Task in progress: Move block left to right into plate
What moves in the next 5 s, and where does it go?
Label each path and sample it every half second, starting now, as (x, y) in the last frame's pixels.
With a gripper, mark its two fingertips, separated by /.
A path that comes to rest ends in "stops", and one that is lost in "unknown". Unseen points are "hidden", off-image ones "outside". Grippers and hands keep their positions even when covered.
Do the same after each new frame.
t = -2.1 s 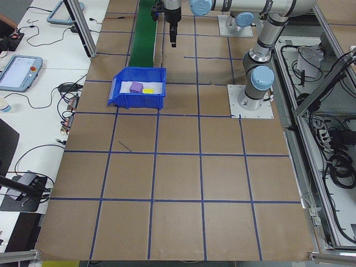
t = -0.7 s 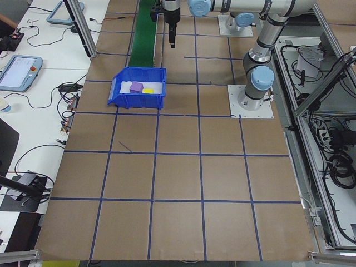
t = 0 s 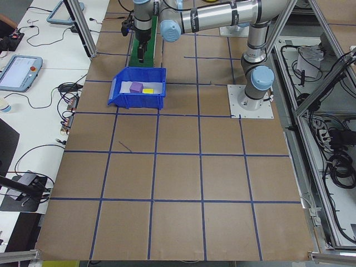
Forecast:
robot's left gripper: (142, 61)/(145, 50) (131, 72)/(135, 62) (131, 81)/(135, 71) (135, 84)/(139, 74) (136, 85)/(140, 75) (135, 86)/(140, 76) (133, 86)/(138, 77) (130, 89)/(135, 79) (131, 92)/(136, 82) (134, 92)/(137, 86) (135, 92)/(138, 86)

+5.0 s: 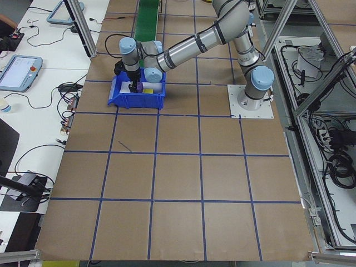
purple block: (136, 88) (136, 65) (135, 51) (136, 53) (137, 54) (139, 53) (142, 53) hidden hidden hidden hidden
robot's left gripper: (135, 92)/(138, 86) (130, 77)/(133, 71) (138, 46)/(141, 40) (136, 52)/(138, 46) (137, 59)/(140, 51) (140, 61)/(143, 49) (133, 52)/(137, 41) (129, 62)/(136, 52) (130, 73)/(142, 66) (137, 73)/(151, 69) (135, 71)/(150, 70)

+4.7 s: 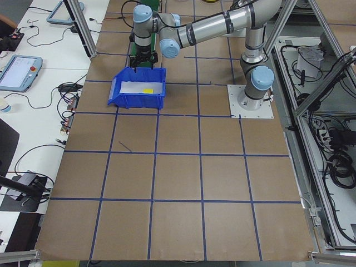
purple block: hidden hidden hidden (145, 33) (145, 30) (146, 27) (146, 24) (147, 21) (147, 18) (147, 16) (148, 13)
robot's left gripper: (136, 71)/(151, 69) (134, 75)/(150, 73) (135, 82)/(151, 79) (137, 85)/(152, 82) (137, 86)/(153, 84) (139, 88)/(154, 86) (141, 90)/(156, 87) (140, 91)/(155, 88) (141, 92)/(155, 90) (141, 94)/(156, 91) (145, 95)/(155, 93)

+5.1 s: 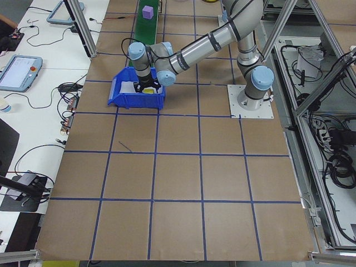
yellow block: (148, 93) (146, 91) (145, 73) (144, 53) (144, 48) (142, 51) (139, 55) (139, 54) (139, 51) (140, 48) (140, 45)
robot's left gripper: (147, 95)/(154, 94) (145, 93)/(150, 92) (140, 76)/(146, 75) (143, 45)/(149, 45) (140, 48)/(146, 47) (135, 51)/(146, 51) (134, 52)/(148, 51) (135, 42)/(150, 42) (154, 35)/(169, 31) (163, 35)/(174, 26) (166, 35)/(172, 25)
robot's right gripper: outside outside outside outside outside (147, 3)/(149, 1) (149, 0)/outside outside outside outside outside

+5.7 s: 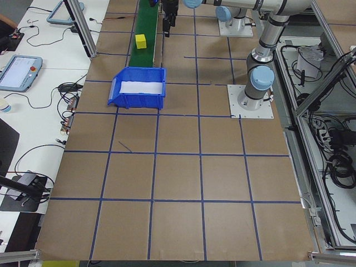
yellow block: (141, 41) (141, 38) (142, 34) (142, 31) (143, 28) (143, 25) (144, 22) (144, 19) (144, 16) (145, 14) (145, 11)
robot's left gripper: (165, 36)/(170, 26) (162, 41)/(163, 30) (162, 44)/(162, 32) (162, 44)/(163, 32) (163, 44)/(164, 32) (164, 45)/(164, 33) stops
robot's right gripper: outside outside outside outside outside outside (148, 0)/outside stops

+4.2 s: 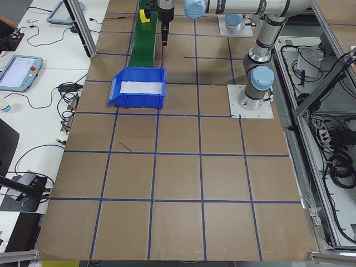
yellow block: (145, 16) (145, 13) (145, 10) (145, 8) (146, 5) hidden hidden hidden hidden hidden hidden
robot's right gripper: (149, 2)/outside (148, 2)/outside (146, 3)/outside (146, 5)/(145, 1) (146, 7)/(145, 4) (148, 6)/(147, 4) outside outside outside outside outside

